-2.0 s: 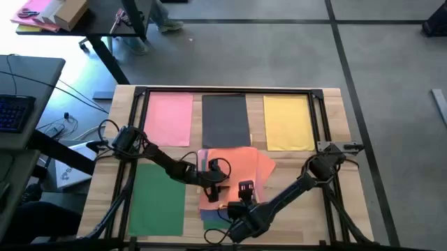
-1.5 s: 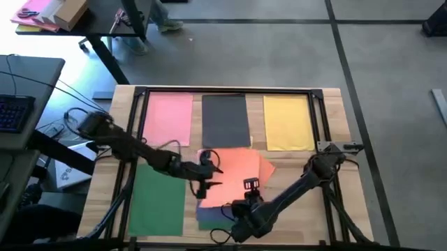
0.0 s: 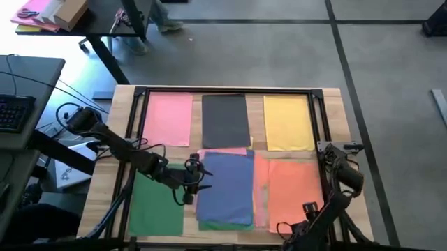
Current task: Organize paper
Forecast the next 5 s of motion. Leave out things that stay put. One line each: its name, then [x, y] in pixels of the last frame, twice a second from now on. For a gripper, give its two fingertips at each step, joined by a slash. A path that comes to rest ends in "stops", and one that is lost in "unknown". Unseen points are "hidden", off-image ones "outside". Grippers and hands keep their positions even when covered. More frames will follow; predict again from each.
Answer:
left gripper: [213, 175]/[212, 186] [210, 192]/[206, 202] [203, 187]/[200, 199] [216, 190]/[213, 202] [229, 193]/[227, 205] [235, 198]/[230, 210] [227, 203]/[222, 211] [225, 202]/[221, 208] [226, 194]/[222, 201] [225, 186]/[221, 196] [226, 187]/[222, 196]
right gripper: [309, 220]/[313, 220] [302, 209]/[314, 213] [261, 187]/[270, 175] [249, 186]/[253, 186] [238, 186]/[236, 198] [236, 187]/[234, 202] [243, 189]/[240, 203] [242, 201]/[243, 212] [238, 213]/[241, 221] [236, 211]/[238, 219] [236, 203]/[240, 209]

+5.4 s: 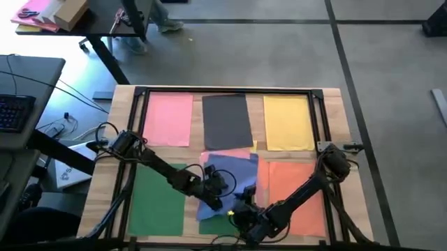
blue paper sheet: [228, 185] [227, 182] [227, 179] [234, 174] [252, 179] [264, 187] [268, 191] stops
green paper sheet: [228, 197] [228, 195] [228, 194] [228, 193] [228, 193] [228, 193] [228, 193] [228, 193] [229, 194] [216, 193] [194, 191]
left gripper: [227, 187]/[223, 196] [226, 185]/[223, 193] [226, 184]/[223, 191] [212, 200]/[209, 208] [205, 213]/[201, 222] [205, 213]/[201, 221] [204, 212]/[200, 218] [206, 212]/[203, 216] [206, 214]/[204, 216] [196, 213]/[194, 216] [179, 210]/[177, 213]
right gripper: [235, 197]/[241, 202] [237, 198]/[242, 201] [238, 198]/[243, 201] [249, 192]/[253, 195] [269, 199]/[273, 201] [283, 212]/[286, 212] [287, 216]/[292, 216] [275, 214]/[283, 214] [262, 209]/[272, 209] [254, 206]/[264, 206] [247, 202]/[255, 203]

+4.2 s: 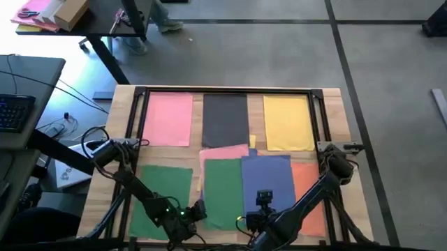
green paper sheet: [230, 194] [208, 192] [185, 191] [166, 189] [159, 188] [156, 189] [159, 189] [165, 190] stops
left gripper: [205, 215]/[203, 218] [189, 212]/[187, 215] [173, 209]/[171, 212] [159, 207]/[157, 211] [153, 213]/[151, 216] [154, 217]/[152, 220] [157, 215]/[155, 218] [161, 209]/[159, 212] [175, 204]/[172, 211] [181, 207]/[179, 218] [175, 213]/[174, 222]
right gripper: [259, 208]/[269, 208] [251, 204]/[260, 205] [244, 200]/[252, 201] [232, 197]/[240, 199] [208, 193]/[212, 200] [195, 190]/[198, 200] [191, 193]/[195, 203] [191, 197]/[194, 207] [190, 177]/[192, 188] [189, 165]/[190, 176] [188, 163]/[189, 173]

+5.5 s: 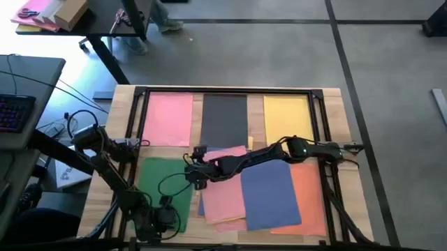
left gripper: [173, 214]/[172, 224] [175, 214]/[174, 226] [176, 214]/[175, 227] [184, 211]/[183, 218] [211, 203]/[207, 211] [204, 212]/[200, 219] [203, 213]/[200, 220] [205, 212]/[200, 220] stops
right gripper: [186, 165]/[186, 175] [185, 171]/[186, 181] [182, 167]/[183, 177] [196, 193]/[198, 203] [233, 199]/[239, 203] [226, 196]/[231, 199] [221, 195]/[226, 199] stops

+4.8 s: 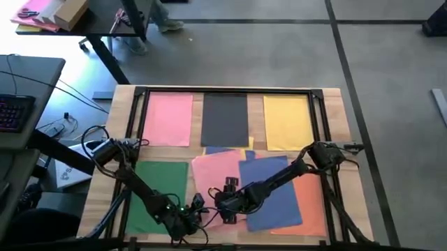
left gripper: [208, 211]/[201, 219] [207, 211]/[202, 218] [206, 211]/[202, 217] [205, 211]/[203, 217] [206, 211]/[203, 216] [206, 210]/[203, 215] [210, 208]/[206, 214] [209, 208]/[207, 215] [209, 205]/[207, 212] [210, 202]/[208, 208] [210, 200]/[208, 203]

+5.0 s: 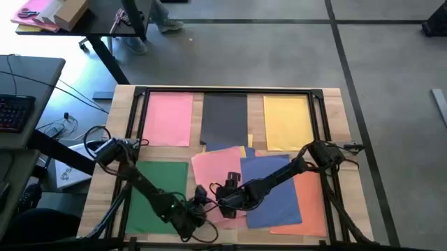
pink paper sheet: [224, 183] [213, 174] [191, 149] [175, 127] [171, 119] [169, 118] stops
left gripper: [210, 200]/[208, 203] [199, 192]/[197, 194] [185, 168]/[183, 170] [182, 150]/[181, 153] [184, 143]/[183, 146] [184, 138]/[182, 140] [185, 137]/[183, 142] [189, 132]/[179, 137] [194, 134]/[182, 139] [199, 139]/[188, 144] [205, 144]/[193, 149]
right gripper: [223, 190]/[227, 194] [225, 186]/[229, 191] [226, 182]/[229, 188] [222, 169]/[225, 176] [219, 157]/[220, 165] [217, 152]/[219, 162] [219, 154]/[221, 163] [221, 154]/[223, 163] [223, 154]/[225, 163] [225, 153]/[227, 162] [227, 153]/[229, 162]

